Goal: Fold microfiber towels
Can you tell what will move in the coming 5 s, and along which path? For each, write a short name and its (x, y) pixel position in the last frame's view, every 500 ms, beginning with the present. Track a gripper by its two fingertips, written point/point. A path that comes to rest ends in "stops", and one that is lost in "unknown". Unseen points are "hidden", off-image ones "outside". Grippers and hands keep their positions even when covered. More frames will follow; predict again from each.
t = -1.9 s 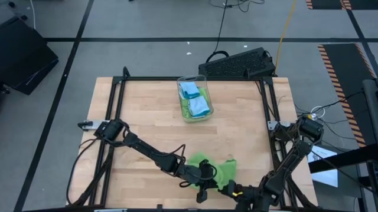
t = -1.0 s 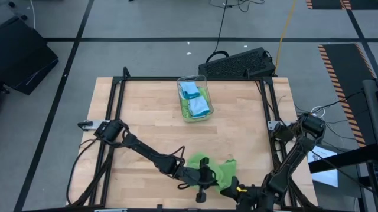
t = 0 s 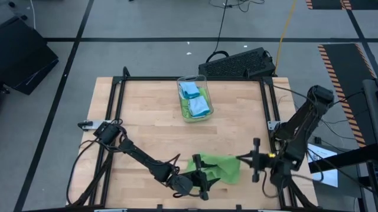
green microfiber towel: (213, 169) (220, 163) (221, 162) (221, 162) (221, 162) (220, 163) (220, 165) stops
robot's left gripper: (218, 165)/(220, 178) (216, 154)/(220, 164) (217, 156)/(220, 167) (211, 166)/(212, 177) (207, 163)/(209, 173) (205, 162)/(205, 163) (207, 171)/(207, 173) (201, 154)/(203, 160) (199, 156)/(200, 164) (200, 162)/(200, 162) (201, 153)/(201, 154)
robot's right gripper: (236, 158)/(236, 158) (240, 144)/(240, 144) (240, 146)/(240, 146) (240, 148)/(240, 148) (240, 148)/(240, 148) (241, 151)/(241, 151) (240, 160)/(240, 160) (240, 162)/(240, 162) (240, 162)/(240, 161) (240, 162)/(240, 161) (242, 150)/(242, 150)

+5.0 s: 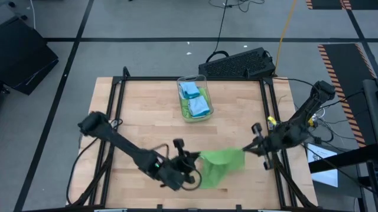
green microfiber towel: (219, 166) (217, 142) (219, 133) (217, 138) (215, 143) (212, 152) (209, 168) (207, 178) stops
robot's left gripper: (201, 153)/(201, 154) (193, 108)/(193, 108) (193, 139)/(193, 139) (193, 175)/(193, 175) (187, 124)/(187, 124) (191, 170)/(191, 170) (190, 197)/(190, 197) (187, 200)/(187, 200) (188, 206)/(188, 206) (185, 189)/(185, 189) (182, 176)/(183, 176)
robot's right gripper: (242, 150)/(242, 150) (250, 116)/(250, 115) (242, 144)/(242, 144) (246, 175)/(246, 175) (247, 139)/(247, 139) (245, 159)/(245, 159) (249, 176)/(249, 176) (242, 181)/(242, 180) (238, 186)/(238, 186) (232, 180)/(232, 180) (224, 157)/(224, 157)

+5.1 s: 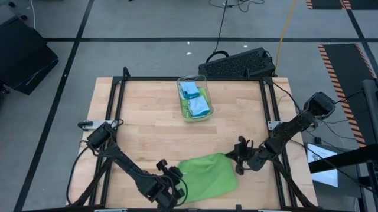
green microfiber towel: (206, 178) (206, 178) (206, 178) (206, 177) (206, 175) (205, 169) (205, 165) stops
robot's left gripper: (181, 173)/(181, 174) (180, 169)/(181, 171) (179, 166)/(183, 173) (184, 170)/(185, 172) (178, 153)/(178, 153) (177, 137)/(178, 138) (181, 152)/(182, 154) (181, 182)/(180, 191) (181, 180)/(178, 188) (180, 181)/(179, 183) (180, 183)/(180, 183)
robot's right gripper: (224, 156)/(224, 156) (225, 157)/(226, 155) (228, 159)/(229, 151) (224, 169)/(223, 164) (220, 160)/(220, 160) (219, 150)/(219, 150) (218, 146)/(218, 146) (221, 154)/(221, 153) (217, 160)/(217, 159) (203, 171)/(203, 170) (192, 186)/(192, 183)

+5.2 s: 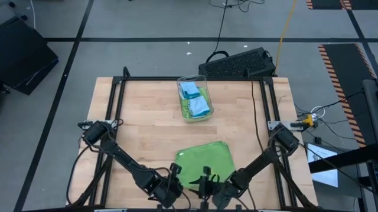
green microfiber towel: (205, 164) (205, 164) (205, 164) (205, 164) (206, 164) (207, 165) (207, 165) (204, 163) (197, 158) (193, 155) (193, 154)
robot's left gripper: (181, 183)/(181, 183) (187, 180)/(187, 181) (186, 180)/(186, 180) (187, 179)/(187, 180) (180, 171)/(178, 182) (177, 165)/(173, 175) (181, 167)/(178, 172) (179, 165)/(178, 166) (176, 154)/(176, 154) (177, 133)/(177, 133) (179, 159)/(179, 159)
robot's right gripper: (188, 188)/(189, 183) (187, 190)/(188, 182) (187, 188)/(188, 180) (185, 183)/(186, 179) (186, 184)/(186, 184) (190, 188)/(190, 188) (192, 188)/(192, 188) (192, 183)/(192, 183) (194, 159)/(194, 159) (191, 133)/(191, 133) (208, 156)/(208, 156)

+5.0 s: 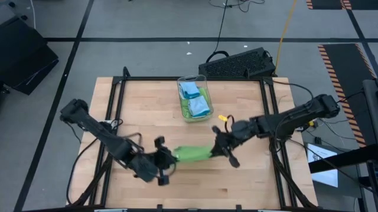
green microfiber towel: (193, 154) (200, 167) (200, 167) (200, 165) stops
robot's left gripper: (179, 159)/(179, 159) (188, 186)/(188, 186) (184, 165)/(184, 165) (186, 155)/(186, 155) (187, 151)/(187, 153) (189, 147)/(190, 153) (194, 160)/(194, 166) (191, 159)/(192, 165) (196, 157)/(196, 163) (192, 151)/(193, 156) (189, 150)/(190, 155)
robot's right gripper: (208, 156)/(208, 156) (217, 177)/(217, 177) (210, 162)/(210, 162) (212, 157)/(212, 157) (212, 152)/(212, 152) (215, 146)/(216, 141) (207, 165)/(207, 161) (203, 159)/(203, 157) (201, 159)/(201, 158) (202, 153)/(203, 151) (201, 153)/(202, 152)

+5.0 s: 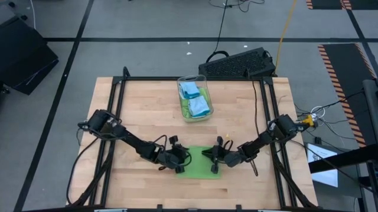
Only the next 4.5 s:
green microfiber towel: (199, 163) (199, 163) (199, 163) (198, 163) (199, 164) (198, 160) (193, 156) (190, 155) stops
robot's left gripper: (189, 150)/(190, 155) (190, 156)/(191, 162) (192, 165)/(192, 171) (191, 167)/(191, 173) (195, 170)/(195, 176) (187, 162)/(189, 167) (183, 150)/(183, 155) (186, 159)/(186, 165) (203, 166)/(203, 175) (204, 168)/(204, 177)
robot's right gripper: (201, 153)/(202, 152) (204, 164)/(204, 163) (201, 168)/(201, 167) (197, 173)/(197, 172) (199, 172)/(199, 171) (209, 163)/(209, 162) (204, 177)/(204, 176) (212, 182)/(212, 181) (217, 166)/(217, 165) (221, 163)/(221, 161)

